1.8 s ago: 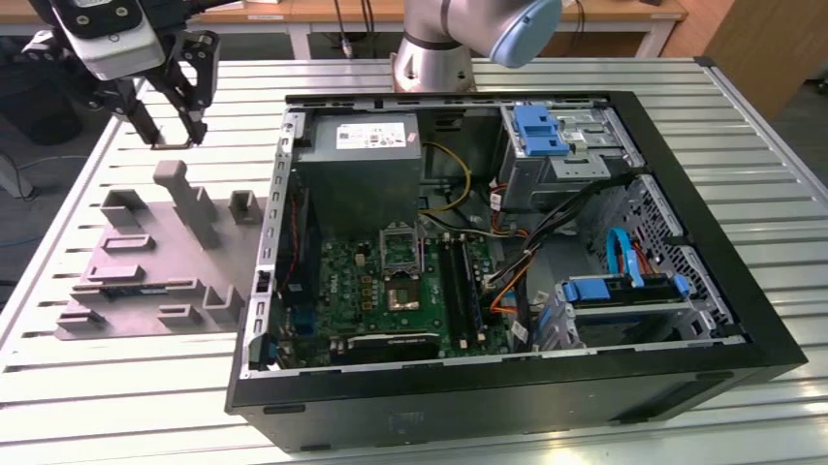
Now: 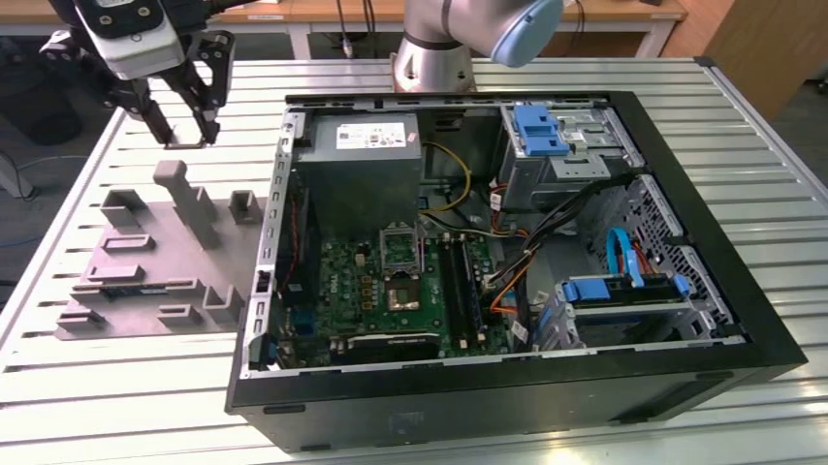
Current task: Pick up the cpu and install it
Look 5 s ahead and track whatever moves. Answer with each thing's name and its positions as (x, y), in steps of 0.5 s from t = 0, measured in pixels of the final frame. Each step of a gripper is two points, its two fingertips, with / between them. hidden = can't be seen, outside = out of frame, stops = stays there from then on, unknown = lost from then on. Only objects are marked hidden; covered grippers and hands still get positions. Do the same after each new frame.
silver square CPU chip: (188, 137) (191, 137) (194, 137) (197, 137) (199, 137) (203, 136) (207, 136) (213, 136) (218, 136) (222, 136) (226, 136)
gripper: (213, 141)/(172, 142) (216, 140)/(175, 142) (218, 140)/(178, 141) (221, 140)/(181, 141) (224, 140)/(183, 141) (227, 140)/(186, 141) (232, 140)/(191, 141) (237, 140)/(197, 141) (242, 139)/(202, 141) (246, 139)/(206, 140) (250, 139)/(210, 140)

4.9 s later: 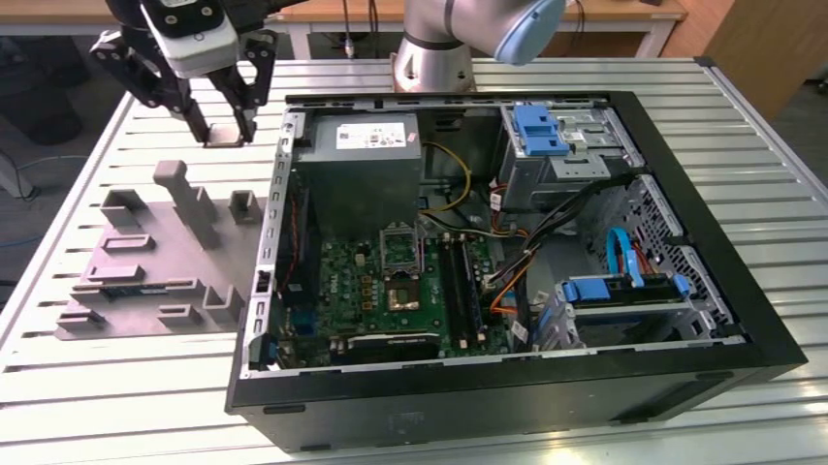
silver square CPU chip: (225, 136) (229, 135) (233, 135) (236, 135) (240, 134) (245, 134) (250, 134) (255, 134) (257, 134) (259, 134) (265, 134)
gripper: (249, 139)/(209, 140) (253, 139)/(213, 140) (257, 139)/(217, 140) (260, 139)/(220, 140) (264, 139)/(224, 140) (269, 138)/(229, 139) (276, 138)/(236, 139) (281, 138)/(241, 139) (281, 138)/(241, 139) (283, 138)/(244, 139) (291, 137)/(251, 139)

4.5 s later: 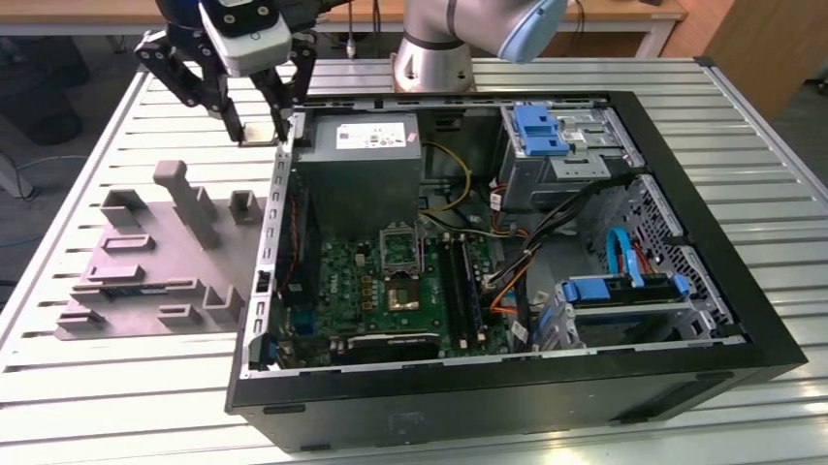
silver square CPU chip: (259, 134) (265, 134) (271, 134) (277, 133) (281, 133) (281, 134) (284, 135) (293, 137) (302, 137) (311, 137) (317, 137)
gripper: (283, 138)/(244, 139) (291, 137)/(251, 139) (298, 137)/(258, 138) (304, 137)/(264, 138) (305, 137)/(266, 138) (305, 137)/(266, 138) (305, 141)/(265, 142) (314, 142)/(274, 143) (327, 142)/(287, 143) (336, 141)/(296, 142) (341, 141)/(301, 142)

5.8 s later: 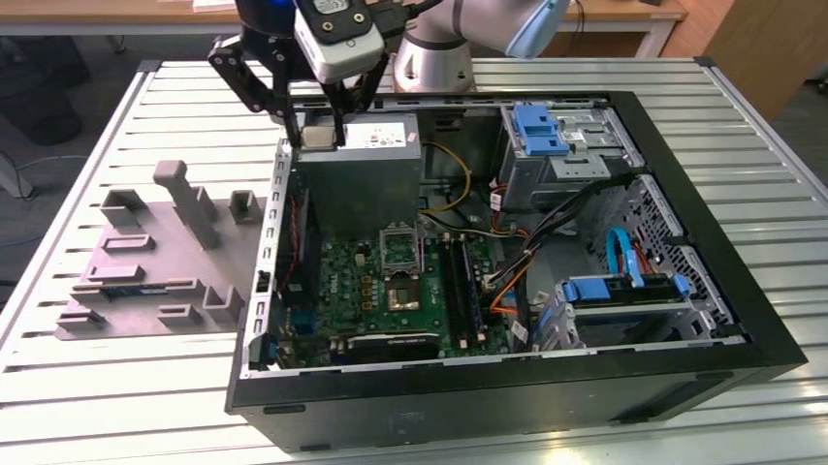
silver square CPU chip: (317, 137) (317, 140) (317, 141) (320, 141) (325, 141) (330, 141) (335, 141) (335, 141) (335, 141) (336, 143) (339, 148)
gripper: (341, 142)/(301, 143) (341, 145)/(301, 146) (341, 145)/(301, 146) (343, 145)/(303, 146) (349, 144)/(309, 146) (354, 144)/(314, 145) (358, 144)/(318, 145) (358, 144)/(318, 145) (358, 144)/(318, 145) (358, 148)/(318, 149) (361, 152)/(320, 153)

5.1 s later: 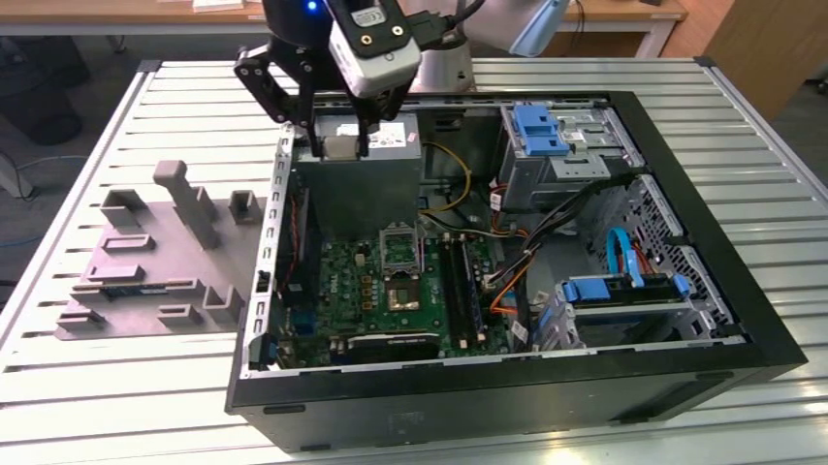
silver square CPU chip: (340, 149) (354, 148) (363, 147) (365, 147) (366, 147) (367, 149) (372, 156) (381, 164) (390, 173) (392, 182) (395, 192)
gripper: (363, 152)/(322, 153) (376, 152)/(336, 153) (387, 151)/(347, 153) (389, 151)/(349, 153) (389, 151)/(348, 153) (388, 153)/(348, 154) (392, 161)/(352, 162) (404, 166)/(365, 167) (412, 177)/(373, 179) (414, 185)/(375, 187) (416, 195)/(378, 197)

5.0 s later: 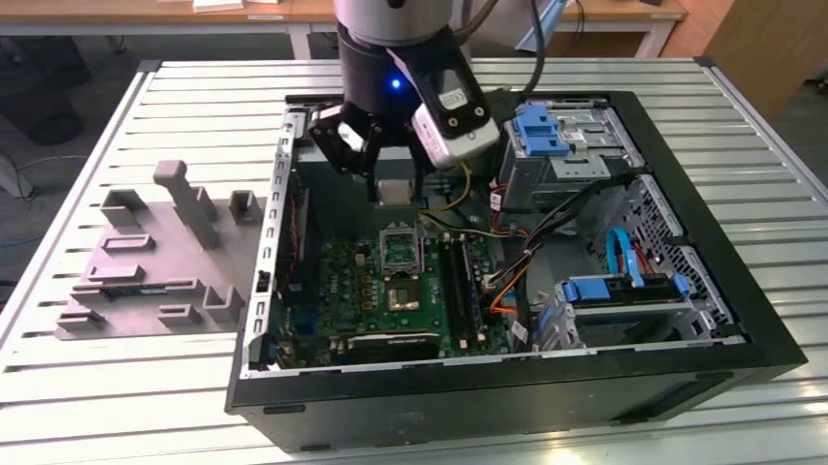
silver square CPU chip: (395, 192) (397, 199) (399, 205) (400, 211) (400, 212) (400, 213) (400, 215) (401, 219) (403, 224) stops
gripper: (416, 195)/(378, 197) (418, 203)/(381, 204) (421, 209)/(384, 210) (421, 214)/(385, 216) (421, 216)/(385, 218) (421, 216)/(385, 218) (421, 217)/(385, 218) (422, 220)/(385, 222) (423, 227)/(387, 229) stops

